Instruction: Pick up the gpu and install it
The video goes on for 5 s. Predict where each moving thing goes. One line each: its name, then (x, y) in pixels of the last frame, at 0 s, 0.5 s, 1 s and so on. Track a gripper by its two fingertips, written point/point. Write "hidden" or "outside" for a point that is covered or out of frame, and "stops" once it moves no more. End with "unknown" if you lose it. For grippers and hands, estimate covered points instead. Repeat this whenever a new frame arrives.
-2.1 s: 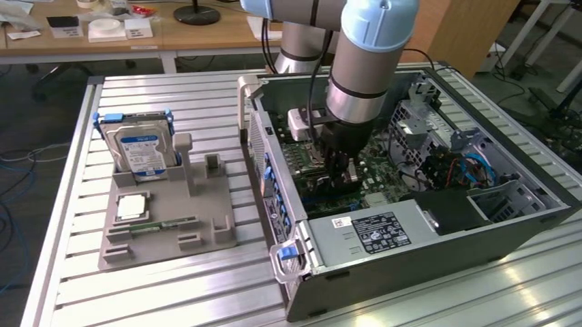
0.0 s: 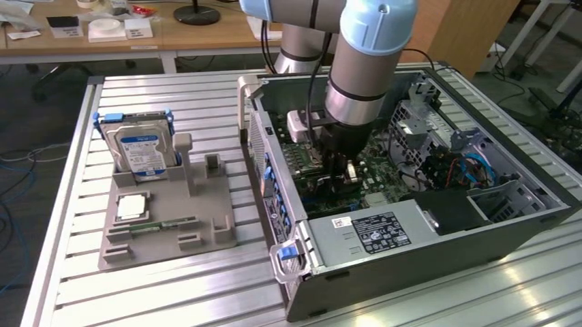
gripper: (326, 181)/(331, 194) (325, 178)/(333, 197) (325, 177)/(333, 197) (326, 172)/(335, 193) (328, 165)/(337, 186) (331, 159)/(340, 180) (333, 153)/(342, 174) (334, 149)/(344, 170) (335, 147)/(345, 168) stops

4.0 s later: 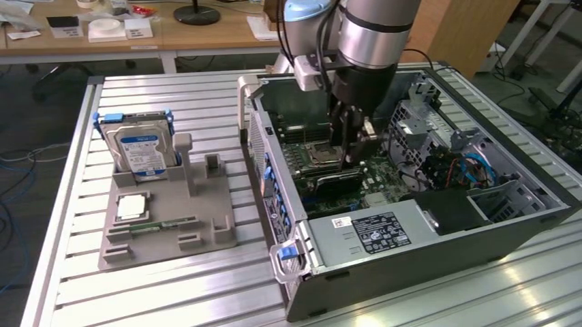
gripper: (335, 147)/(345, 168) (336, 144)/(346, 165) (336, 144)/(346, 165) (336, 144)/(346, 165) (336, 145)/(345, 164) (338, 150)/(343, 160) (340, 154)/(340, 156) stops

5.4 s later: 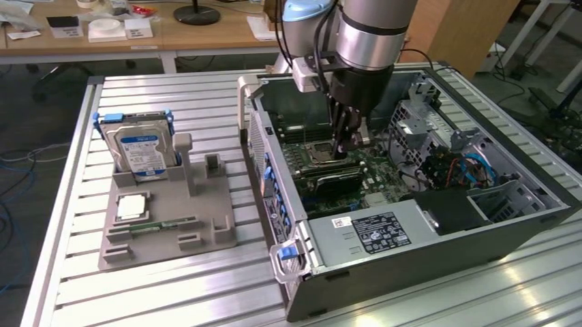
gripper: (337, 158)/(337, 158) (337, 160)/(337, 161) (336, 163)/(336, 163) (336, 165)/(336, 165) (336, 166)/(336, 167) (336, 168)/(336, 168) (335, 167)/(335, 168) (334, 169)/(334, 169) stops

